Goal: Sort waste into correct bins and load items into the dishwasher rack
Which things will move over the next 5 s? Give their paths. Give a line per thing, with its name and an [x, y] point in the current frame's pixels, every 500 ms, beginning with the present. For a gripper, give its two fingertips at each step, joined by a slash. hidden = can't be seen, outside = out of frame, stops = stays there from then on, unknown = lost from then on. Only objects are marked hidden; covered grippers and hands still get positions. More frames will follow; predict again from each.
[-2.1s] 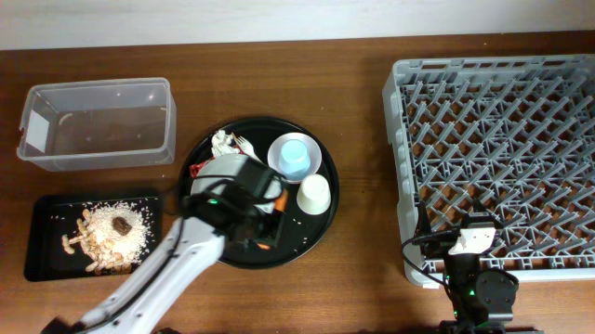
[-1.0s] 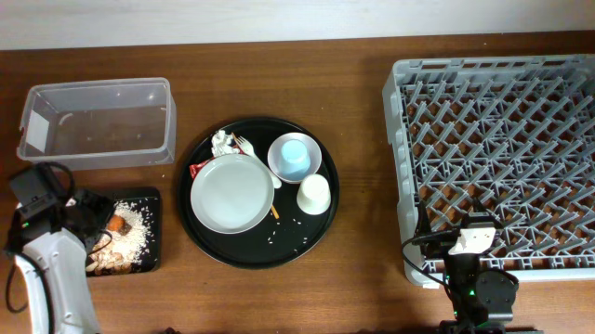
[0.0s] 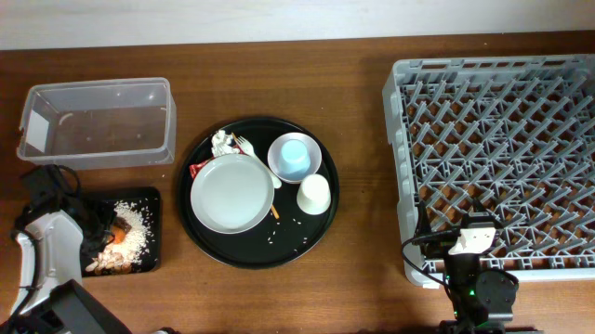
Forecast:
pale grey plate: [232, 193] [232, 193] [232, 193] [232, 193] [232, 193] [232, 193] [232, 193] [232, 193] [241, 201] [253, 211] [256, 214]
robot's left gripper: [102, 239]/[108, 223] [104, 238]/[109, 223] [124, 203]/[132, 188] [230, 198]/[255, 196] [243, 209]/[272, 209] [231, 209]/[263, 210] [240, 217]/[259, 218] [245, 212]/[245, 212] [256, 232]/[256, 232] [272, 248]/[272, 248] [218, 188]/[252, 183]

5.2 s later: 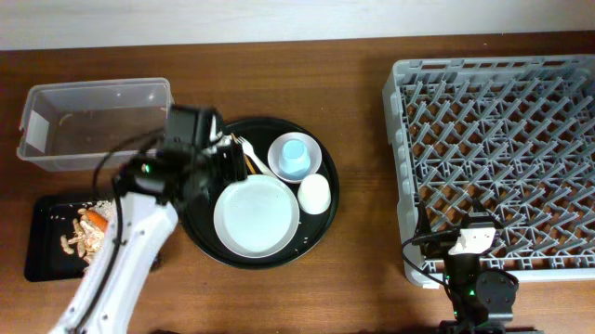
crumpled white tissue: [222, 146] hidden hidden hidden hidden hidden [137, 131] hidden hidden [137, 131] [137, 131]
robot's left gripper: [205, 163]/[242, 158] [207, 146]/[250, 143] [207, 157]/[238, 154] [218, 155]/[227, 154] [221, 155]/[221, 155] [195, 109]/[195, 109] [91, 131]/[119, 110] [142, 135]/[174, 118] [212, 150]/[246, 144] [196, 171]/[228, 162] [181, 175]/[211, 165]

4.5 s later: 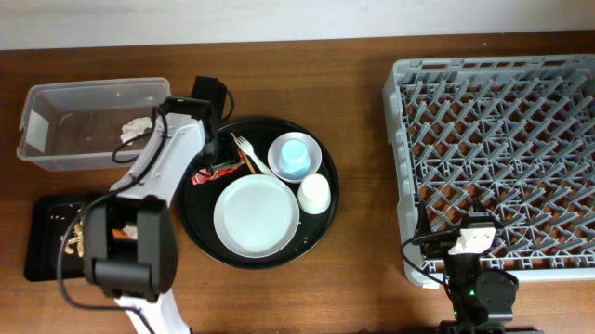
red wrapper: [217, 166] [217, 166] [217, 166] [219, 166] [221, 167] [180, 140] [128, 106] hidden hidden [105, 134] [105, 134]
robot's left gripper: [196, 171]/[228, 162] [181, 175]/[211, 165] [188, 177]/[216, 168] [193, 178]/[214, 171] [202, 175]/[202, 175] [194, 147]/[194, 147] [125, 120]/[125, 120] [78, 157]/[103, 127] [104, 145]/[133, 117] [223, 181]/[261, 174] [227, 219]/[275, 214]

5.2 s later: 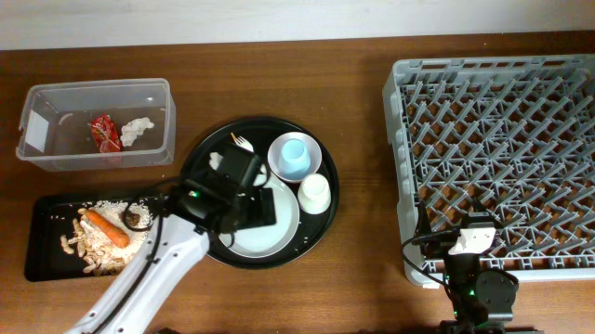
robot's left gripper: [219, 214]/[267, 207] [188, 208]/[232, 190] [203, 220]/[244, 204] [208, 220]/[243, 207] [160, 210]/[201, 185] [98, 260]/[129, 214] stops
robot's right gripper: [423, 202]/[473, 199] [423, 202]/[473, 199] [423, 202]/[473, 199] [423, 202]/[473, 199] [423, 202]/[473, 199] [423, 202]/[473, 199] [422, 202]/[472, 199] [387, 233]/[400, 210] [399, 213]/[420, 194] [331, 187]/[371, 174] [293, 186]/[335, 172]

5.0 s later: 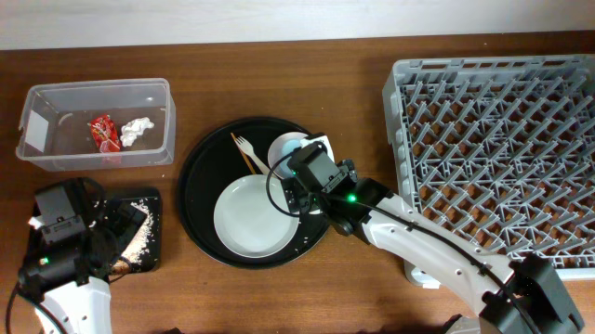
white cup: [314, 194] hidden hidden hidden hidden hidden [546, 163] stops
robot's right gripper: [293, 186]/[335, 172] [295, 193]/[335, 178] [300, 193]/[332, 182] [306, 194]/[328, 186] [377, 131]/[407, 131] [556, 128]/[587, 149] [528, 124]/[569, 152] [406, 106]/[449, 109] [283, 164]/[323, 150] [273, 155]/[312, 143] [280, 157]/[307, 149]

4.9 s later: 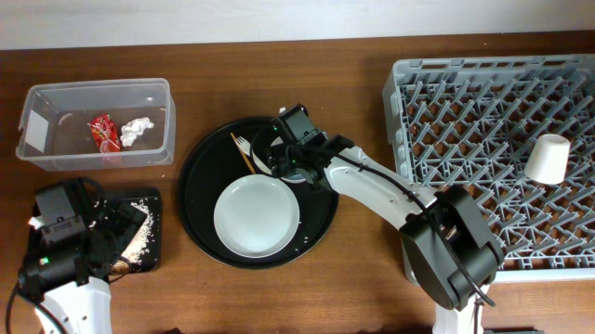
light blue cup: [294, 158] [293, 155] [435, 83] [521, 137] [590, 188] [568, 211] hidden [562, 214] stops
robot's right gripper: [277, 158]/[310, 148] [283, 146]/[306, 139] [440, 61]/[470, 68] outside outside [580, 167]/outside [463, 96]/[507, 119] [325, 137]/[360, 133] [275, 158]/[297, 150] [260, 172]/[280, 163] [266, 168]/[280, 162]

